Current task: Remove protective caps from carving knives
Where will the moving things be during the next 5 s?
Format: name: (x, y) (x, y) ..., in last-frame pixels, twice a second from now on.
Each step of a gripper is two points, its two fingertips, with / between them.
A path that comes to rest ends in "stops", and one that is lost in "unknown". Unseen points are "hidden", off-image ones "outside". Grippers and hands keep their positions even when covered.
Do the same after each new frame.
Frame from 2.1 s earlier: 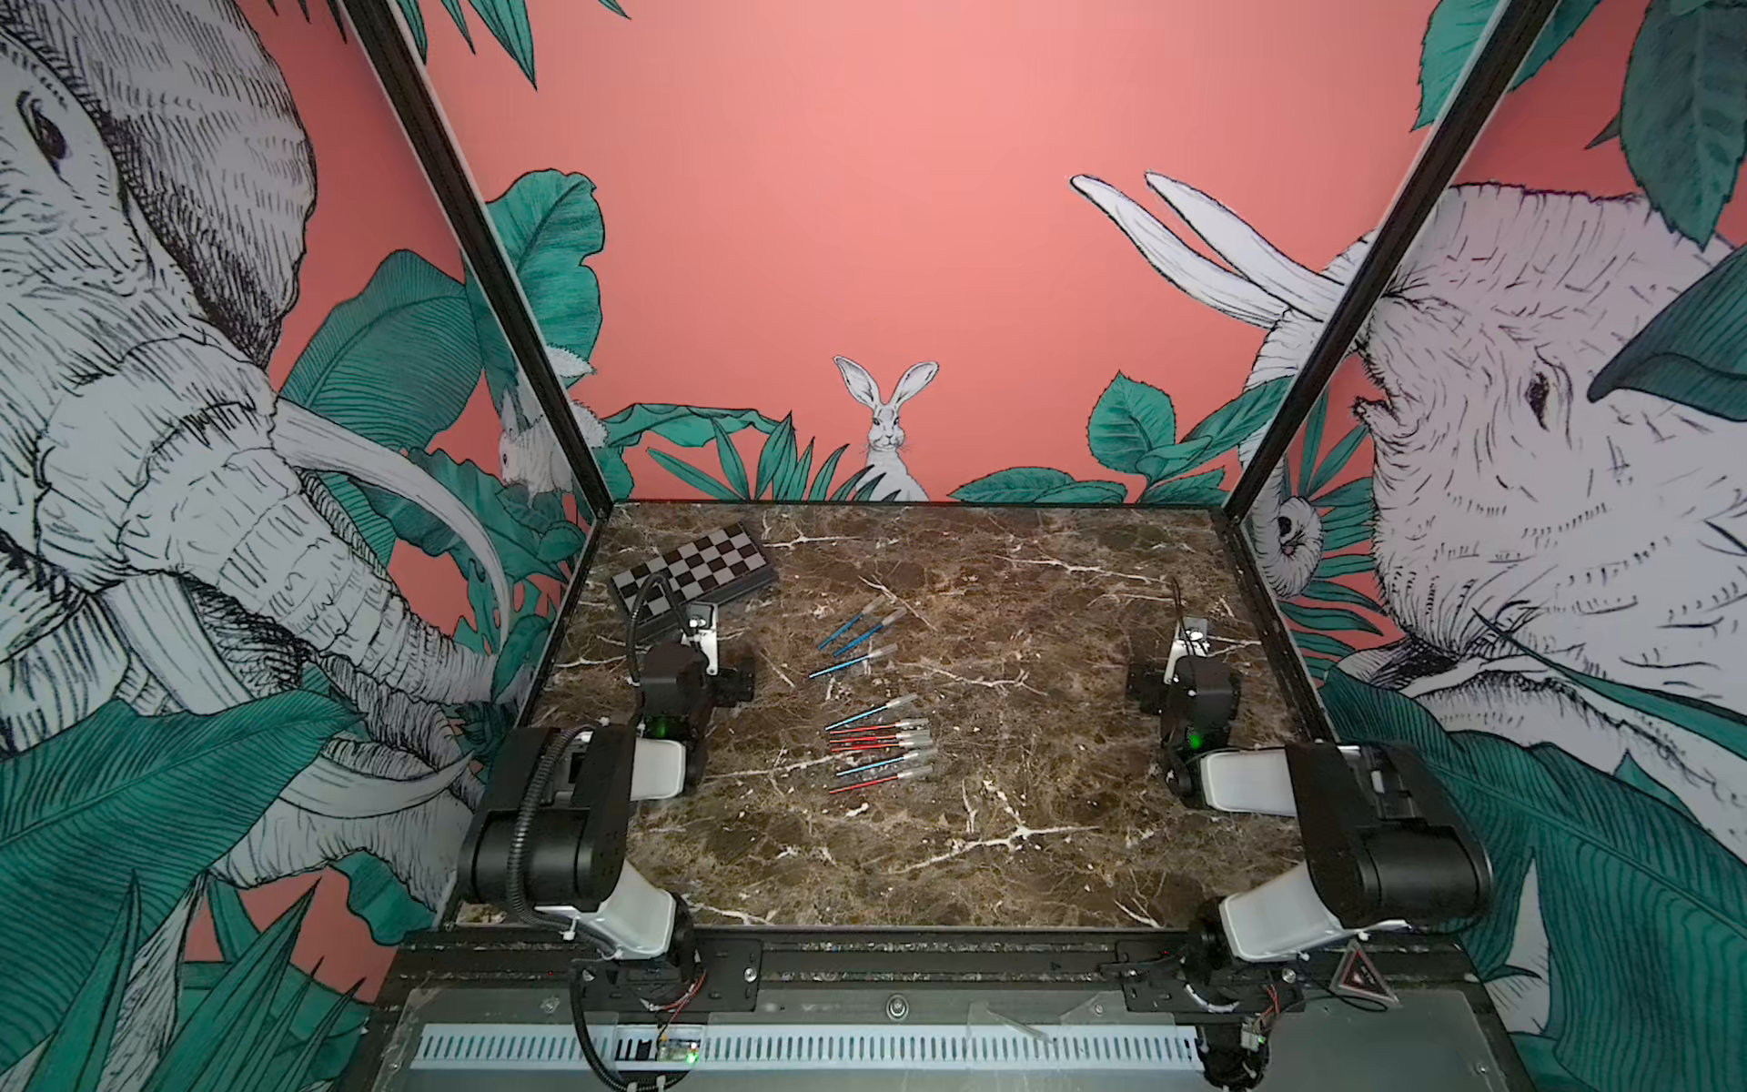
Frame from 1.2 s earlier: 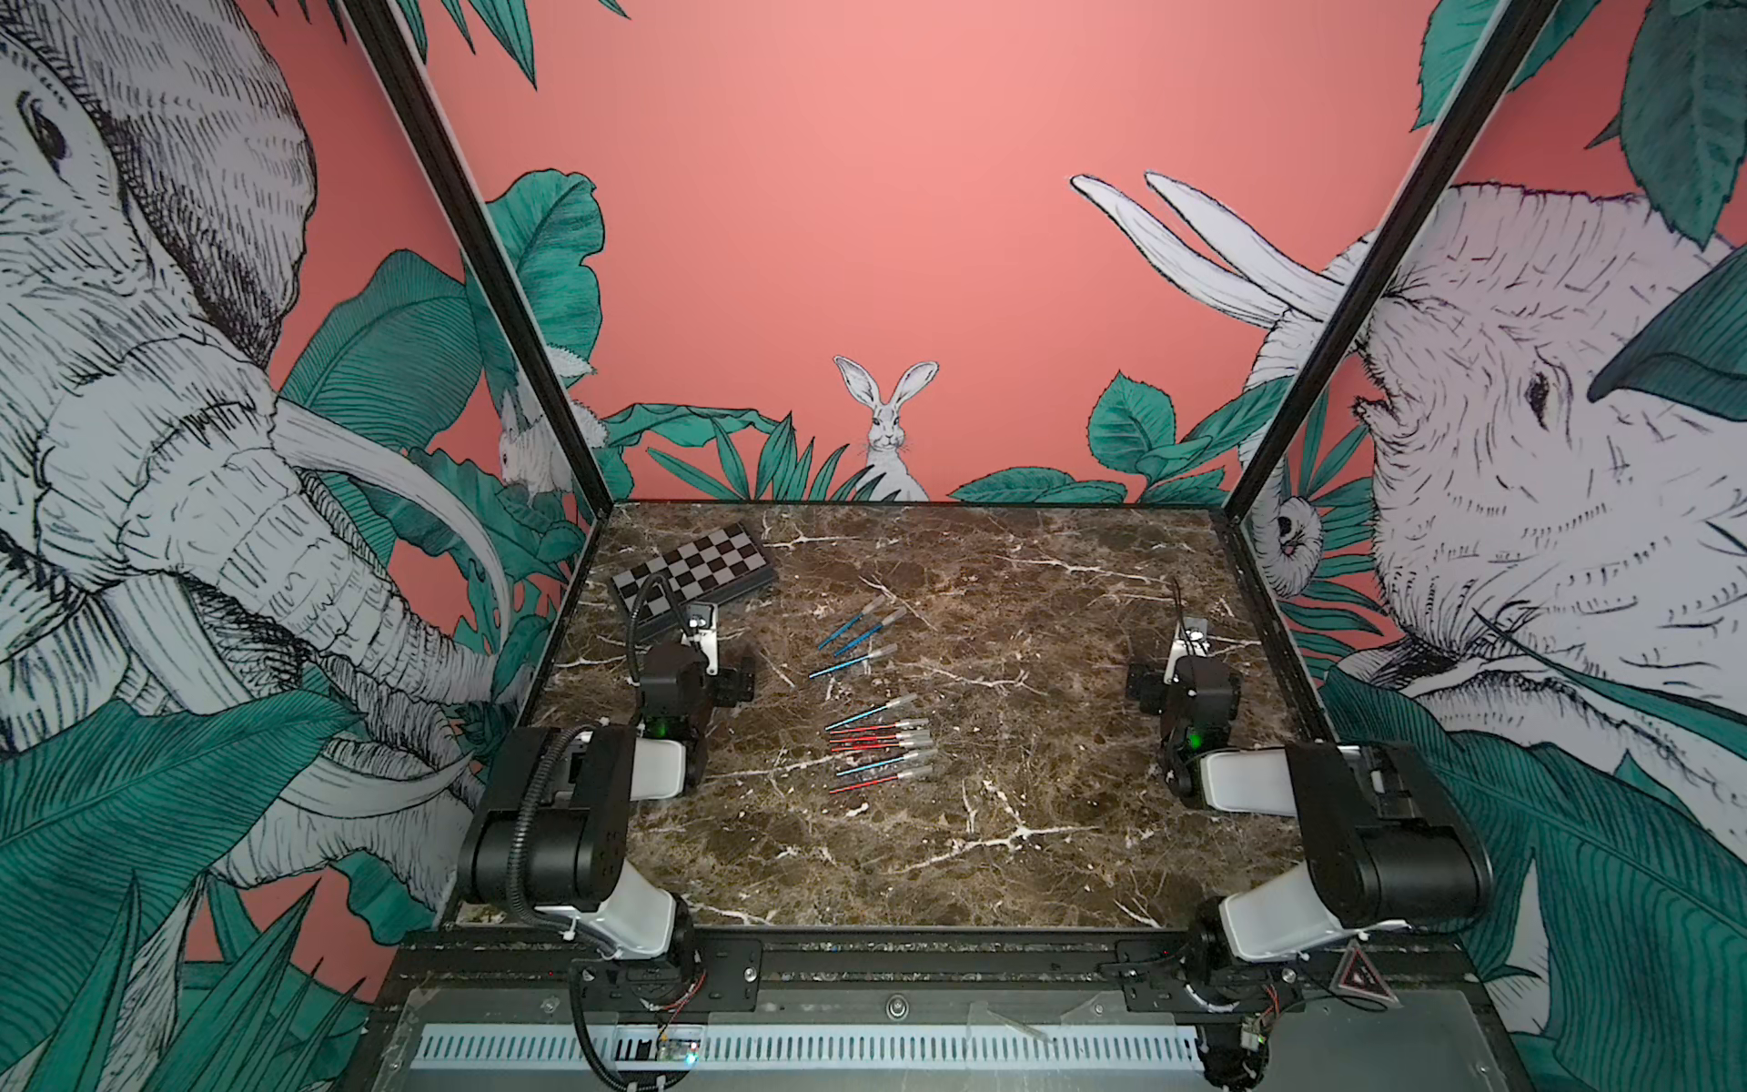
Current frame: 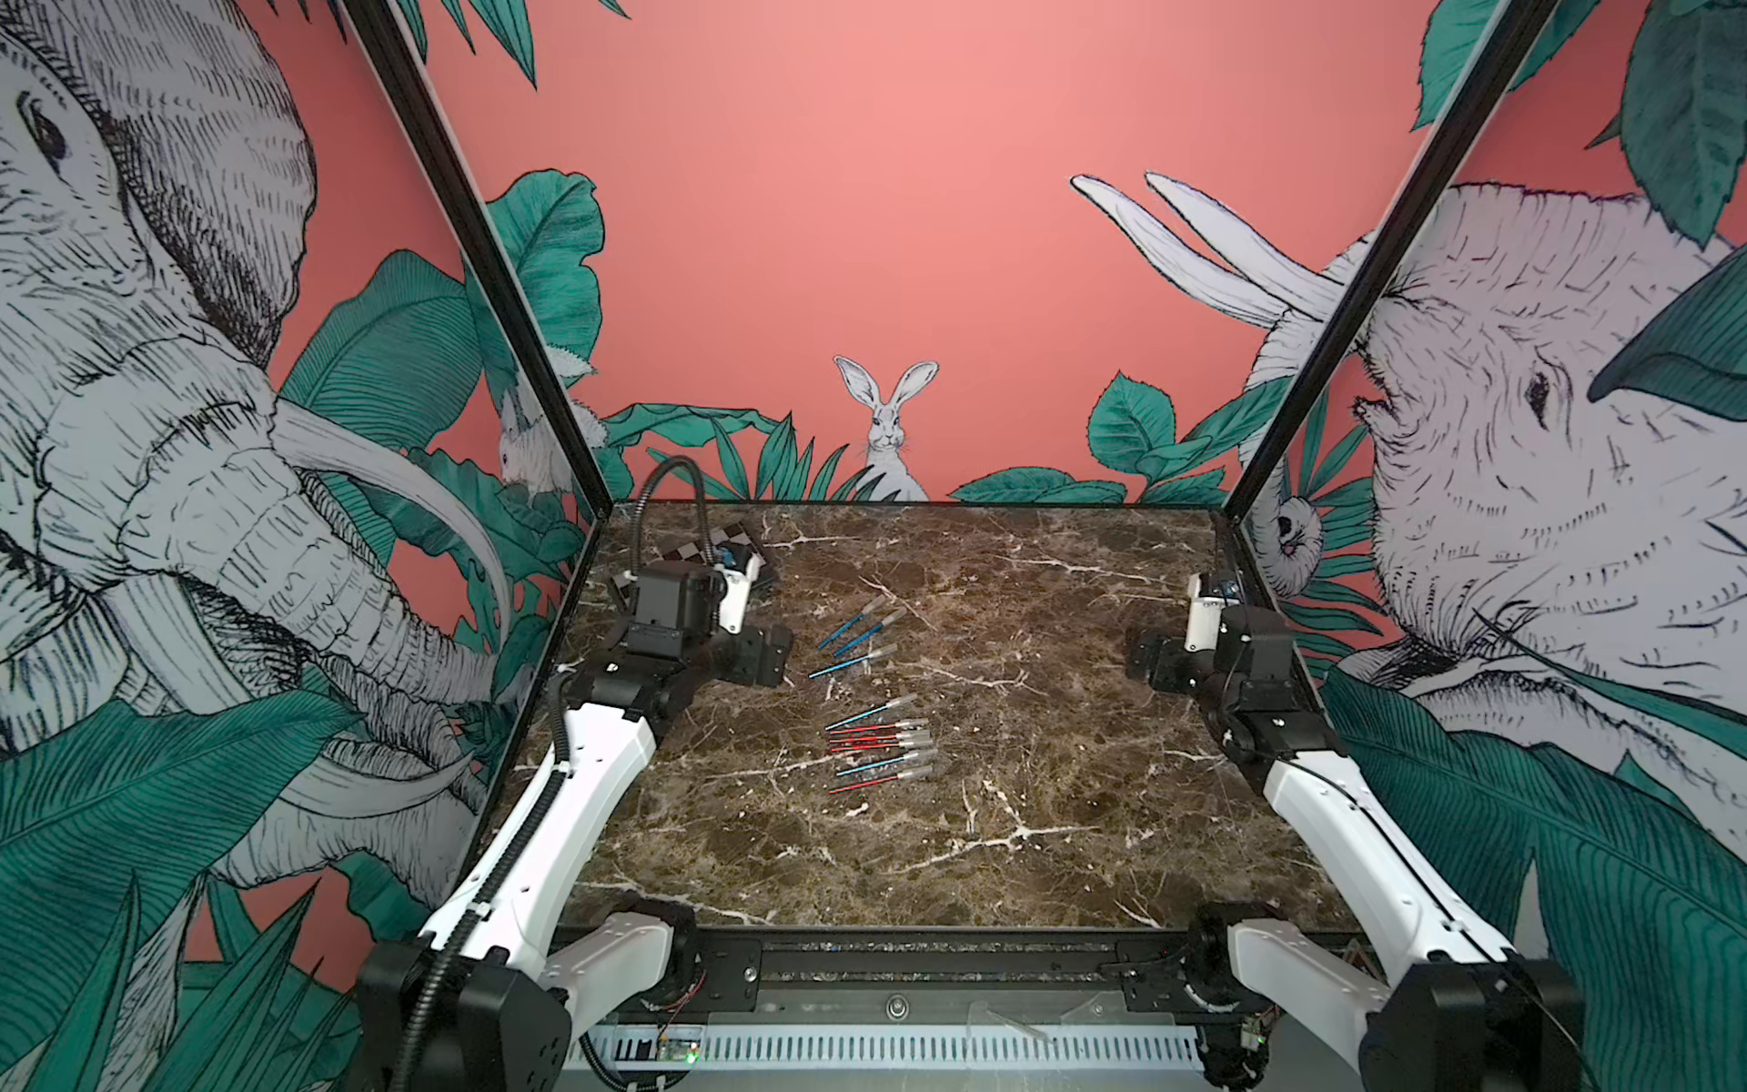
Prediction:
red carving knife: (868, 784) hidden hidden hidden hidden hidden (873, 789) (878, 786) (906, 749) (920, 739) (928, 734)
translucent knife cap: (914, 773) (914, 773) (914, 773) (914, 773) hidden hidden hidden hidden hidden hidden (961, 702)
left gripper: (778, 677)/(786, 636) (844, 784)/(863, 757) (862, 802)/(880, 779) (868, 799)/(881, 776) (871, 795)/(881, 777) (873, 792)/(880, 779) (874, 788)/(880, 781) (880, 778)/(888, 776) (906, 743)/(914, 746) (917, 735)/(926, 738) (925, 732)/(934, 734)
right gripper: (1127, 672)/(1127, 636) (1105, 697)/(1100, 663) (1099, 703)/(1093, 671) (1098, 704)/(1090, 673) (1097, 704)/(1089, 674) (1097, 704)/(1089, 674) (1097, 704)/(1089, 674) (1089, 708)/(1081, 679) (1045, 733)/(1037, 708) (998, 721)/(993, 698) (969, 709)/(964, 688)

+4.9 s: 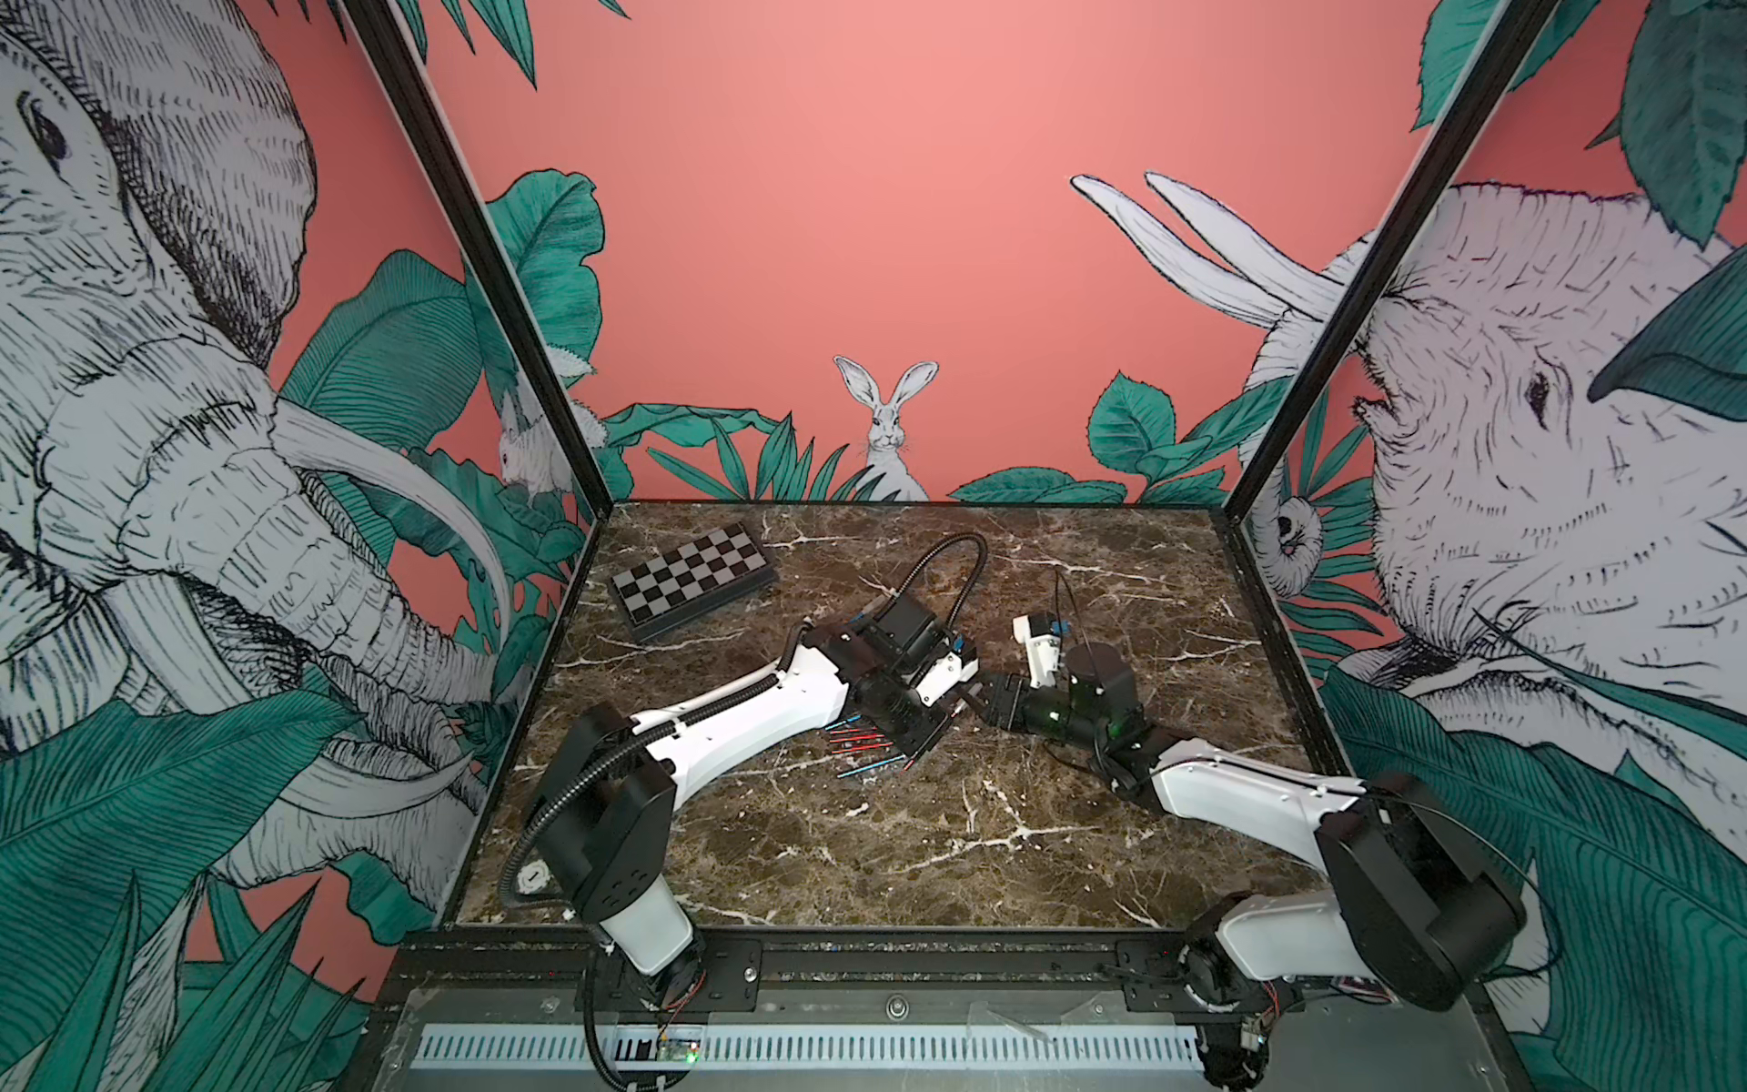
red carving knife: (928, 734) (928, 734) (928, 734) (934, 733) (940, 732) (943, 732) (946, 730) (948, 729) (938, 742) (924, 764) (976, 727)
translucent knife cap: (961, 702) (961, 702) (961, 701) (967, 699) (973, 697) (976, 695) (978, 692) (984, 688) (1003, 680) (1048, 682) (1081, 722)
left gripper: (925, 732)/(934, 734) (925, 732)/(934, 734) (926, 732)/(934, 734) (931, 732)/(940, 734) (937, 732)/(945, 734) (940, 732)/(948, 734) (943, 732)/(951, 734) (946, 731)/(954, 733) (938, 739)/(946, 742) (928, 754)/(936, 757) (976, 718)/(984, 721)
right gripper: (969, 710)/(964, 688) (966, 704)/(964, 691) (964, 701)/(964, 693) (970, 699)/(970, 691) (975, 697)/(975, 689) (978, 695)/(978, 687) (981, 692)/(981, 684) (987, 689)/(987, 680) (1005, 682)/(1006, 673) (1050, 682)/(1052, 674) (1085, 721)/(1085, 713)

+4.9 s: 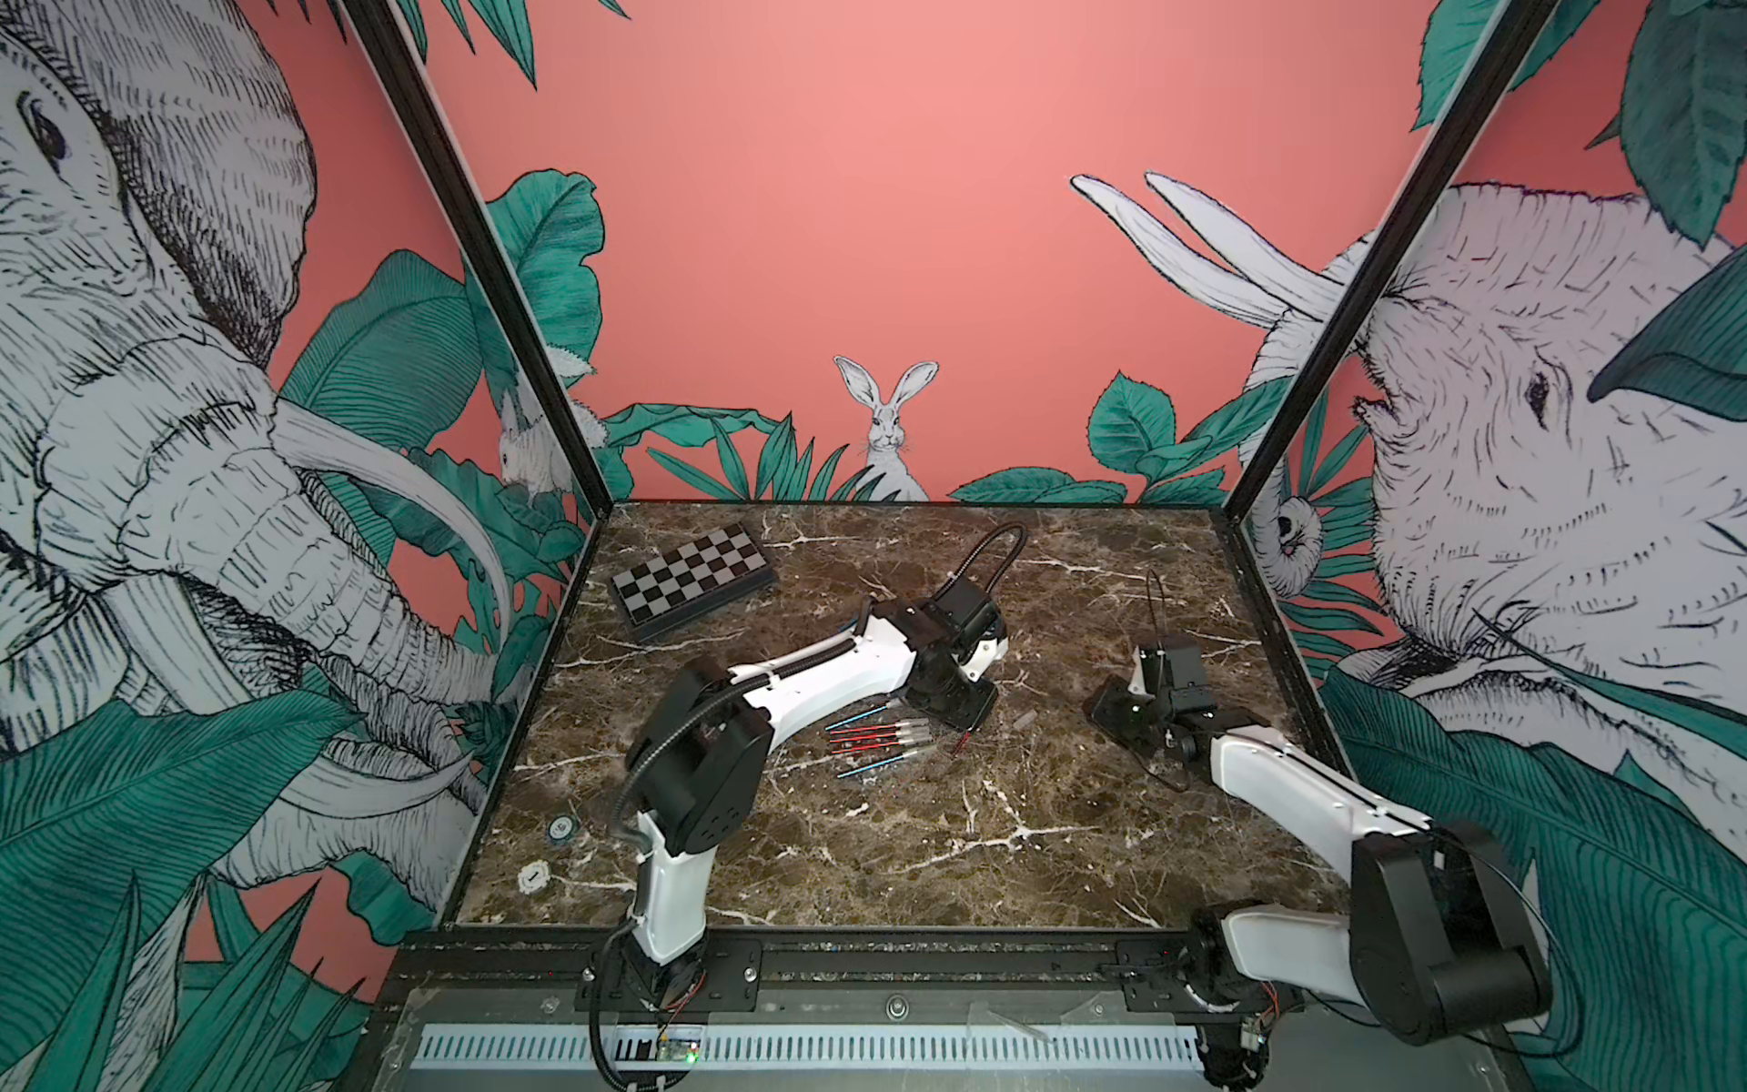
red carving knife: (972, 726) (988, 727) (1004, 729) (1014, 735) (1020, 740) stops
translucent knife cap: (1084, 710) (1075, 754) (1066, 799) stops
left gripper: (972, 718)/(980, 721) (987, 719)/(995, 722) (1002, 720)/(1010, 723) (1011, 727)/(1020, 729) (1016, 725)/(1031, 723) (1016, 703)/(1038, 694) (930, 729)/(955, 716) (872, 772)/(896, 756) stops
right gripper: (1086, 710)/(1086, 702) (1083, 753)/(1083, 745) (1079, 797)/(1079, 788) (1074, 804)/(1071, 790) (1080, 791)/(1075, 772) (1076, 748)/(1071, 729) (1041, 705)/(1035, 686) (1012, 696)/(1005, 677) (1010, 704)/(1002, 683) stops

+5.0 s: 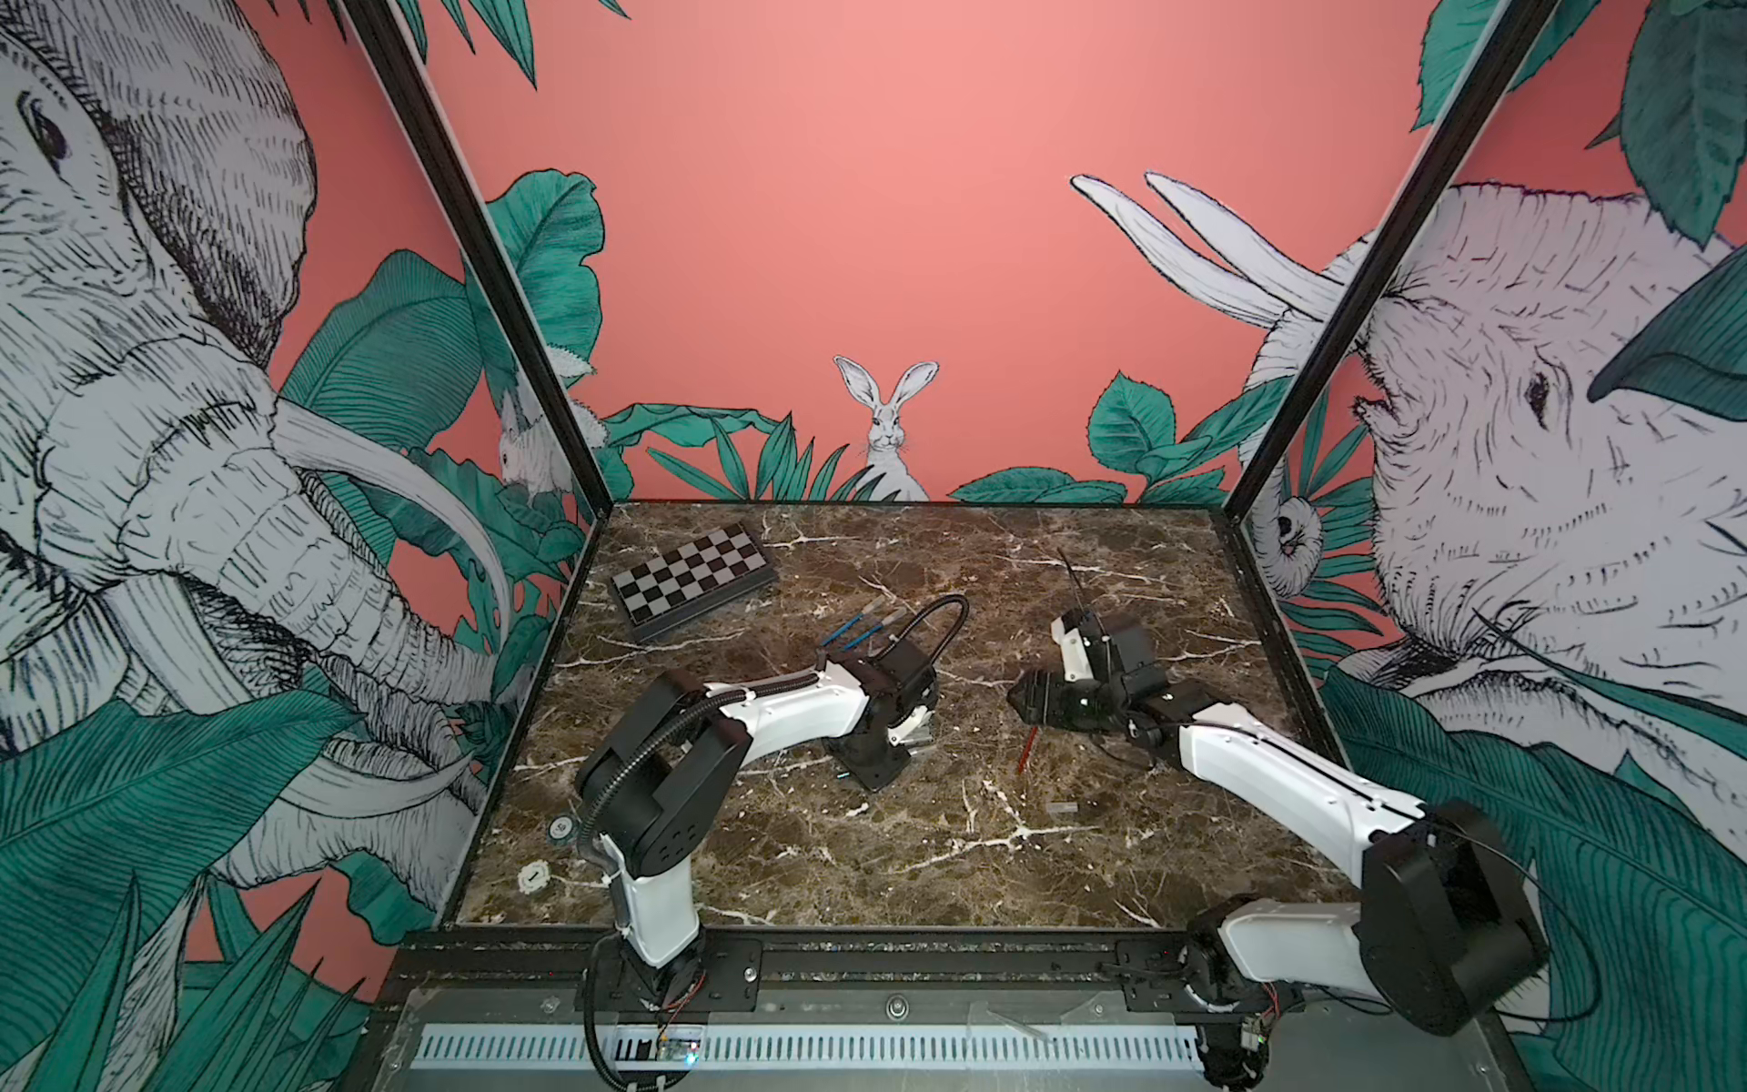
blue carving knife: hidden (876, 767) (876, 775) (886, 765) (896, 754) (906, 740) (913, 733) (919, 727) stops
translucent knife cap: (923, 756) hidden hidden hidden hidden hidden (943, 687) stops
left gripper: (873, 781)/(893, 762) (879, 773)/(890, 764) (879, 770)/(887, 767) (888, 759)/(896, 758) (897, 748)/(905, 750) (906, 734)/(914, 737) (910, 728)/(918, 730) stops
right gripper: (1016, 710)/(1007, 688) (1016, 710)/(1007, 688) (1016, 710)/(1007, 688) (1008, 708)/(1000, 686) (1000, 706)/(994, 684) (988, 704)/(983, 682) (970, 691)/(964, 673) (958, 682)/(955, 665) stops

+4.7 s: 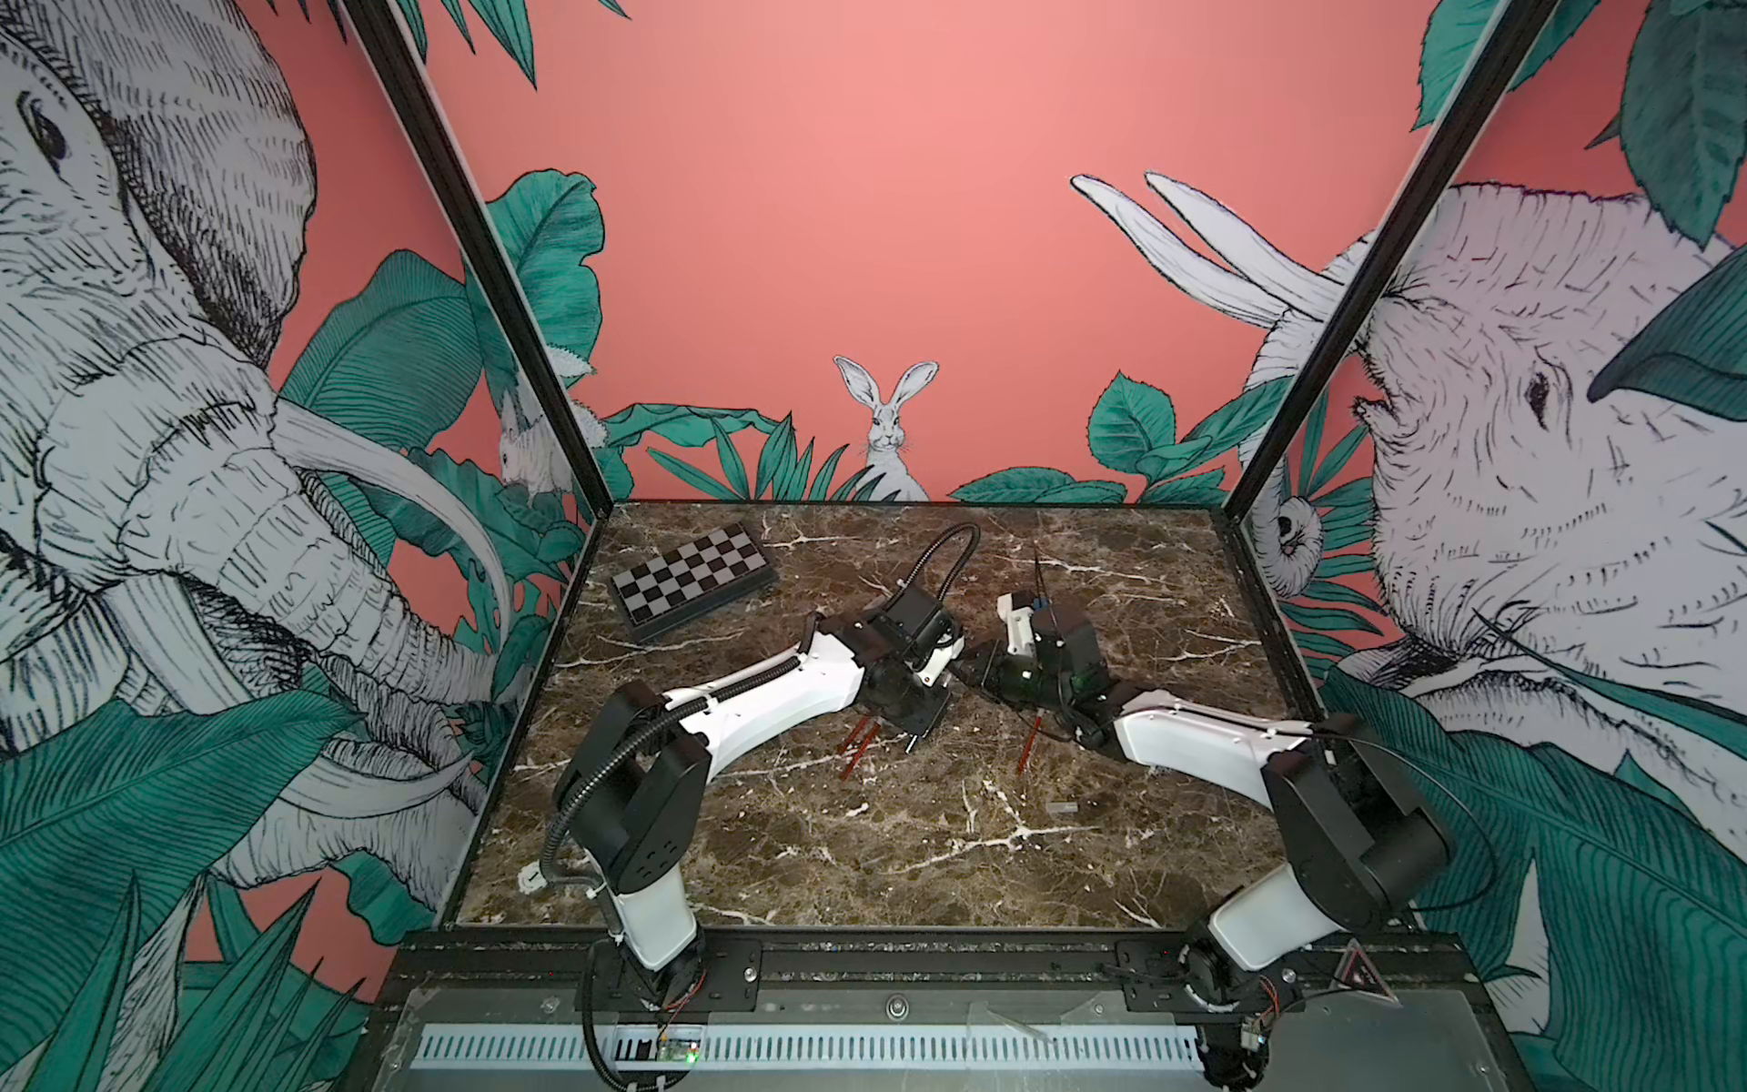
blue carving knife: (923, 723) (928, 730) (933, 736) (940, 739) (943, 743) (946, 747) (949, 750) stops
translucent knife cap: (950, 677) (955, 683) (960, 689) (969, 692) (975, 697) (981, 701) (984, 703) (987, 706) stops
left gripper: (920, 721)/(928, 723) (925, 728)/(933, 731) (930, 736)/(938, 738) (937, 739)/(945, 741) (941, 743)/(949, 746) (943, 747)/(952, 750) (946, 750)/(954, 752) stops
right gripper: (953, 677)/(953, 669) (958, 683)/(958, 675) (963, 689)/(963, 681) (971, 692)/(971, 684) (978, 695)/(978, 687) (983, 699)/(983, 691) (987, 703)/(987, 695) (990, 706)/(990, 698) stops

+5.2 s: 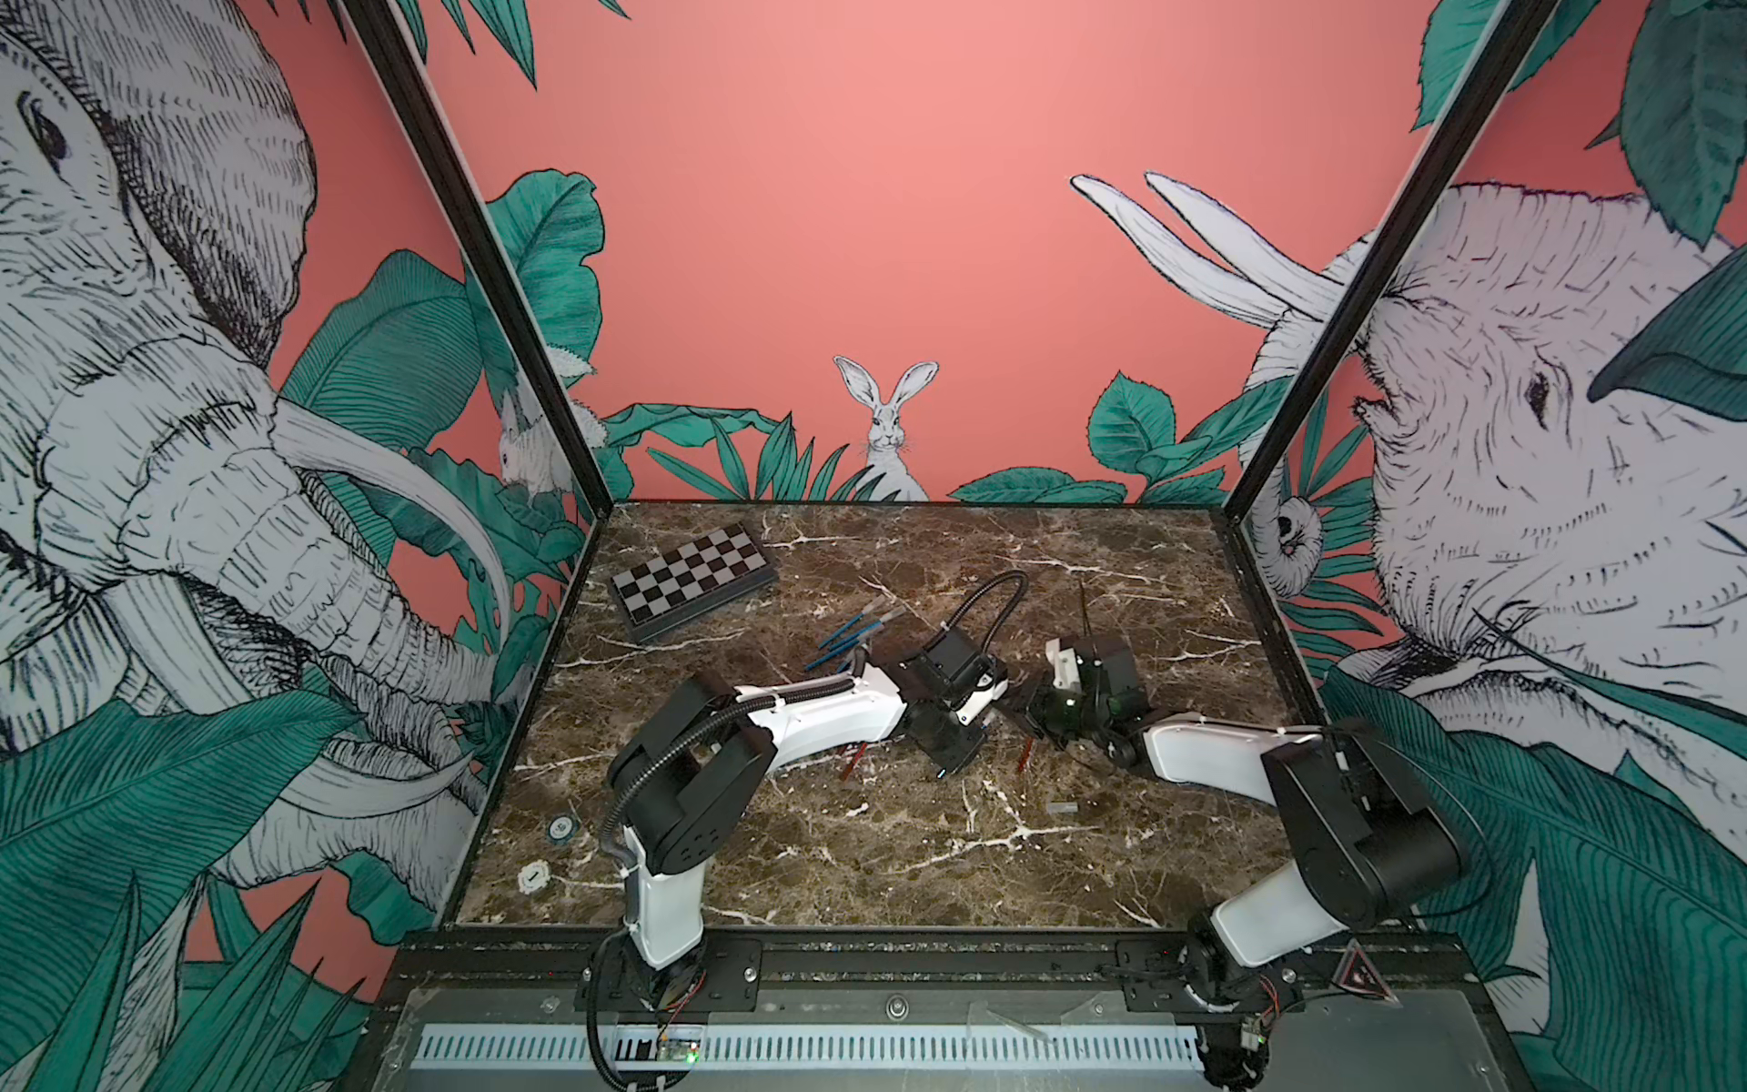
blue carving knife: (964, 751) (966, 751) (966, 751) (966, 751) (904, 830) (942, 782) (975, 751) (991, 732) stops
translucent knife cap: (999, 710) (999, 710) (1002, 704) (1010, 696) (1089, 606) (1098, 647) (1091, 708) (1084, 751) stops
left gripper: (958, 751)/(966, 753) (961, 751)/(969, 753) (961, 751)/(969, 753) (961, 751)/(969, 753) (912, 814)/(920, 816) (946, 770)/(954, 773) (978, 740)/(986, 743) (991, 721)/(999, 723) (995, 725)/(1003, 728) stops
right gripper: (1002, 710)/(1002, 702) (1002, 710)/(1002, 702) (1005, 704)/(1005, 696) (1013, 696)/(1013, 688) (1092, 609)/(1097, 601) (1101, 645)/(1104, 637) (1092, 703)/(1093, 695) (1084, 743)/(1081, 734) (1085, 736)/(1081, 725) (1086, 729)/(1081, 715) (1091, 716)/(1084, 699)

